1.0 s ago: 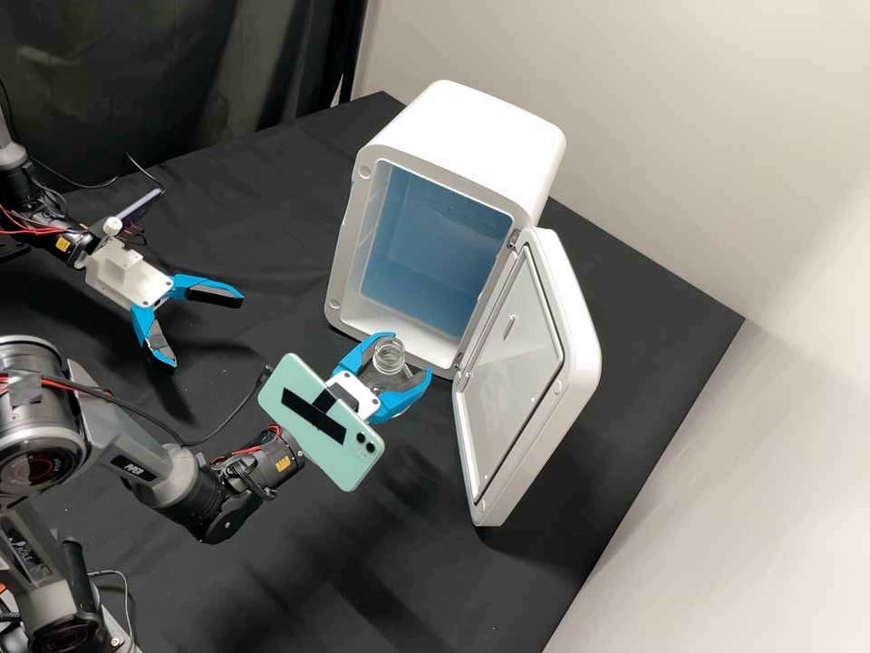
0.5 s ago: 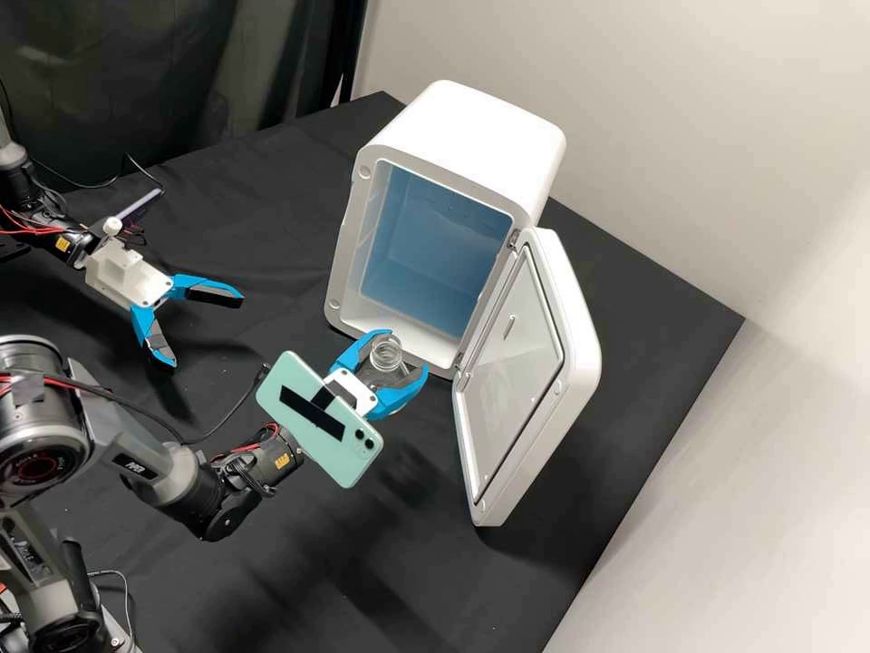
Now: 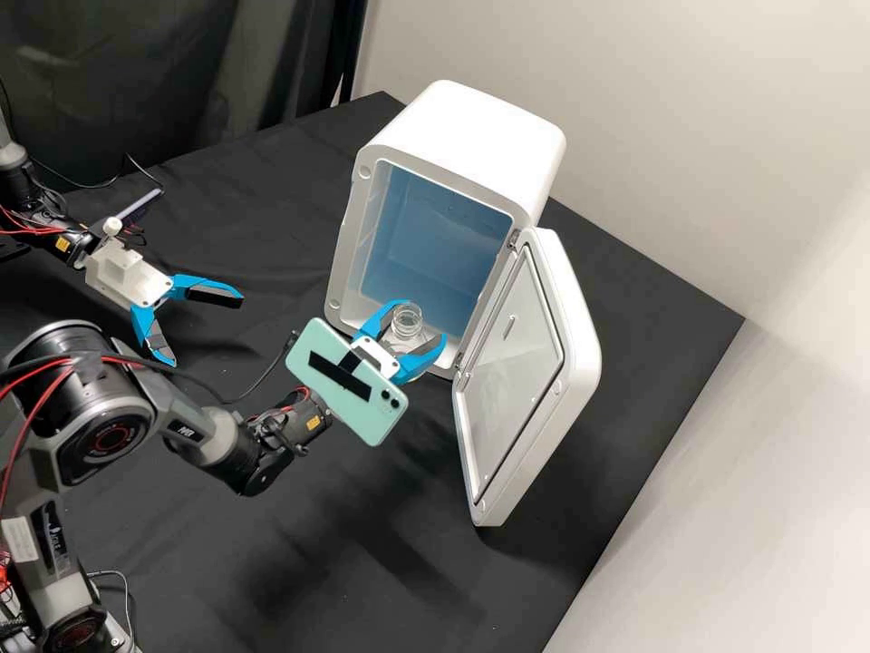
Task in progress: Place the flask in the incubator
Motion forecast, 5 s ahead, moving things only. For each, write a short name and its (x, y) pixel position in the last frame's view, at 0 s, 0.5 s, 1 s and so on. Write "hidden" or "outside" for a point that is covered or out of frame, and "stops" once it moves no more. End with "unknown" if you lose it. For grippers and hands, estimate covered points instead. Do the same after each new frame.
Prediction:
clear glass flask: (405, 333) (419, 303) (422, 287) (426, 270) (429, 256) (433, 253) (437, 250) (431, 262) (424, 275) stops
robot's right gripper: (425, 351) (438, 320) (447, 300) (446, 283) (456, 275) (463, 262) (460, 270) (442, 289) (440, 300) stops

